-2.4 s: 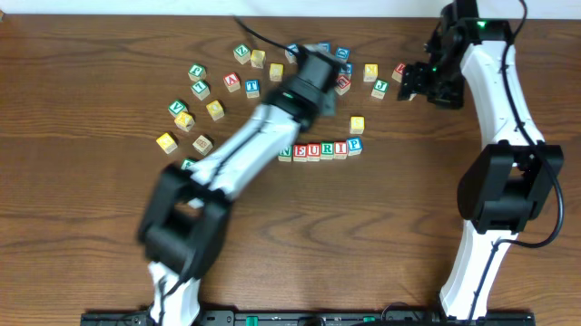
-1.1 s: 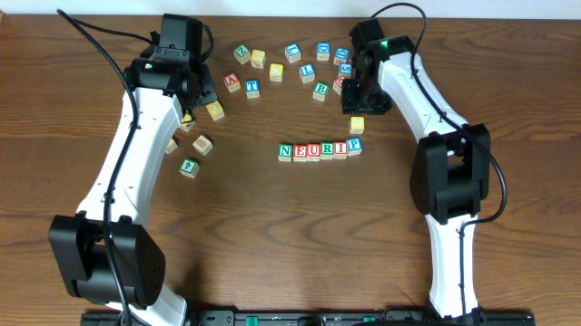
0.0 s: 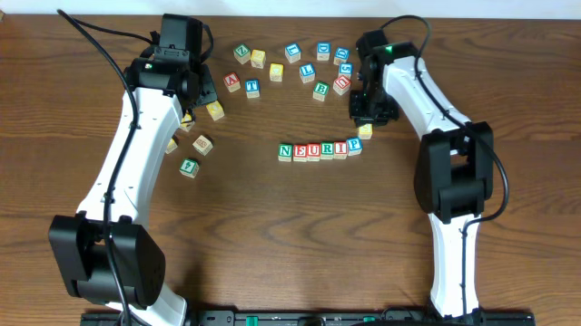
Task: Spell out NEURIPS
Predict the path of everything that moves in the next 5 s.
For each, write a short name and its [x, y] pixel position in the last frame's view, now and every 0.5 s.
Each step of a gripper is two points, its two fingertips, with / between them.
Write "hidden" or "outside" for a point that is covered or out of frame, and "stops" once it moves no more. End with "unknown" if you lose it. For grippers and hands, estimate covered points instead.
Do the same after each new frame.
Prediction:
yellow S block: [365, 130] [372, 130] [372, 138] [370, 142] [369, 143] [369, 143] [369, 143] [368, 143] [359, 145] [355, 147] [354, 149]
blue P block: [354, 146] [354, 146] [354, 146] [354, 146] [354, 146] [354, 146] [354, 146] [354, 146] [346, 148] [341, 150] [340, 151]
red I block: [340, 150] [340, 150] [340, 150] [340, 150] [340, 150] [340, 150] [340, 150] [340, 150] [332, 152] [328, 153] [327, 154]
green R block: [327, 150] [327, 150] [327, 150] [327, 150] [327, 150] [327, 150] [327, 150] [327, 150] [319, 152] [315, 153] [314, 154]
red U block: [313, 152] [313, 152] [313, 152] [313, 152] [313, 152] [313, 152] [313, 152] [313, 152] [306, 153] [301, 155] [300, 155]
red E block: [300, 153] [300, 153] [300, 153] [300, 153] [300, 153] [300, 153] [300, 153] [300, 153] [293, 154] [288, 155] [287, 155]
robot's right gripper: [363, 124]/[370, 124] [371, 121]/[378, 121] [367, 133]/[376, 133] [365, 133]/[374, 133] [362, 137]/[378, 136] [362, 130]/[382, 128] [382, 128]/[391, 128] [379, 140]/[389, 140] [366, 142]/[378, 140] [363, 146]/[375, 145] [360, 127]/[375, 127]

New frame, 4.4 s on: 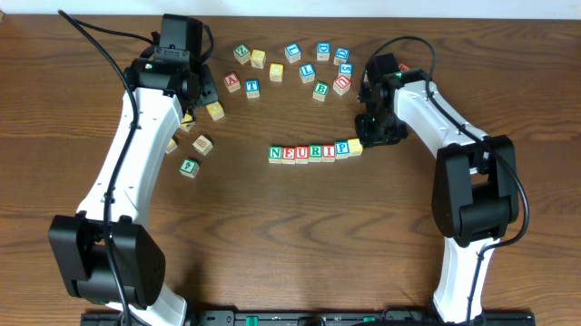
robot's right gripper: [364, 144]/[376, 143] [362, 134]/[375, 134] [345, 123]/[351, 123] [342, 131]/[342, 131] [336, 135]/[336, 135] [337, 139]/[337, 139] [338, 141]/[338, 141] [339, 139]/[340, 139] [351, 138]/[351, 138] stops

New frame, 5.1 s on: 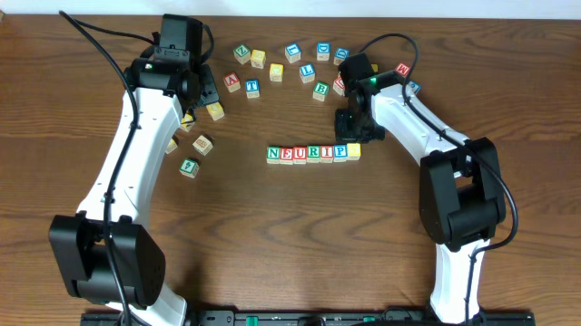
robot's left gripper: [178, 94]/[200, 90] [178, 94]/[200, 90] [181, 107]/[202, 104] [195, 126]/[214, 124] [201, 129]/[219, 127] [202, 128]/[220, 126] stops
robot's right gripper: [351, 138]/[351, 138] [360, 125]/[363, 126] [381, 136]/[385, 136] [374, 144]/[377, 144] [360, 135]/[366, 136] [352, 133]/[359, 133] [354, 138]/[359, 138] [354, 139]/[359, 139] [355, 141]/[359, 141] [361, 139]/[366, 140] [369, 142]/[375, 143]

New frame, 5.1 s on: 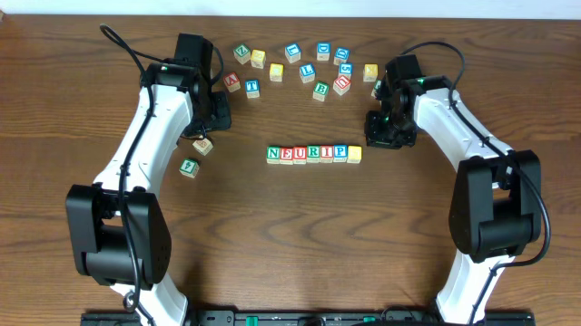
robot's left gripper: [202, 124]/[220, 122] [202, 123]/[220, 121] [202, 123]/[220, 121] [202, 123]/[220, 121] [202, 123]/[220, 121] [204, 123]/[219, 121] [196, 116]/[214, 114] [190, 107]/[208, 105] [185, 106]/[204, 104] stops
robot's right gripper: [370, 143]/[376, 144] [367, 144]/[373, 145] [368, 147]/[373, 148] [366, 150]/[371, 151] [362, 150]/[367, 150] [359, 147]/[363, 148] [362, 139]/[374, 141] [364, 129]/[376, 130] stops

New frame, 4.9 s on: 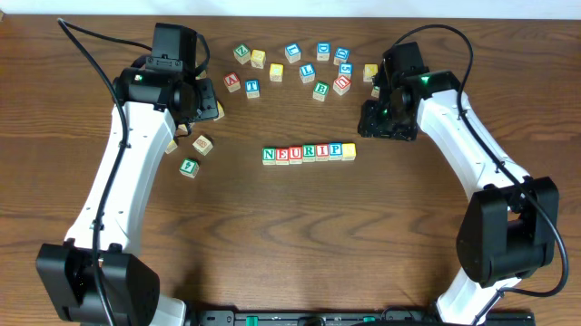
robot's left gripper: [182, 106]/[205, 104] [181, 106]/[205, 104] [167, 97]/[192, 94] [114, 95]/[140, 88] [104, 99]/[151, 86] [102, 104]/[154, 89] stops
robot's right gripper: [360, 129]/[380, 131] [360, 129]/[380, 131] [363, 121]/[387, 123] [375, 112]/[404, 116] [372, 112]/[408, 117] [369, 110]/[412, 115] [387, 98]/[436, 102] [396, 93]/[447, 97] [401, 88]/[453, 92] [445, 80]/[502, 90] [457, 140]/[509, 151]

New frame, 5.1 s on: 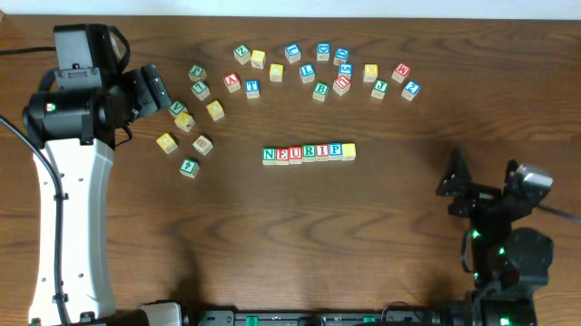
robot's left gripper: [102, 104]/[154, 89] [102, 104]/[154, 89] [102, 104]/[154, 89] [102, 104]/[154, 90] [102, 104]/[154, 90] [88, 89]/[146, 78] [121, 164]/[175, 160] [132, 186]/[183, 182] stops
robot's right gripper: [456, 148]/[507, 159] [446, 169]/[494, 178] [436, 180]/[481, 188] stops

